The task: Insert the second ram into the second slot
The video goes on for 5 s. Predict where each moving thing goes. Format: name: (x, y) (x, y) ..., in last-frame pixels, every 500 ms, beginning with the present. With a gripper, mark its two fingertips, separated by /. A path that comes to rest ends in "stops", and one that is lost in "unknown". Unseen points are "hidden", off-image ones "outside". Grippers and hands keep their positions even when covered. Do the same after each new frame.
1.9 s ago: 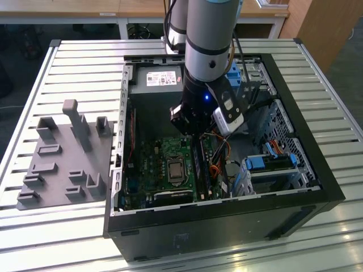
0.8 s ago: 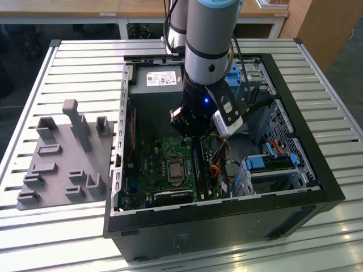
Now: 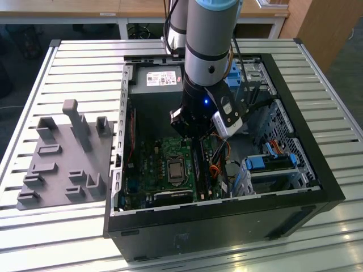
blue RAM stick: (197, 158) (197, 158) (197, 158) (197, 159) (197, 160) (198, 161) (198, 161) (198, 162) (199, 163) (199, 164) (199, 166)
black robot gripper: (194, 152)/(197, 152) (194, 152)/(197, 152) (194, 152)/(197, 152) (194, 154)/(198, 154) (195, 155)/(198, 155) (195, 155)/(198, 155) (195, 156)/(199, 156) (196, 156)/(199, 156) (196, 157)/(200, 157) (197, 159)/(200, 159) (197, 160)/(201, 160)

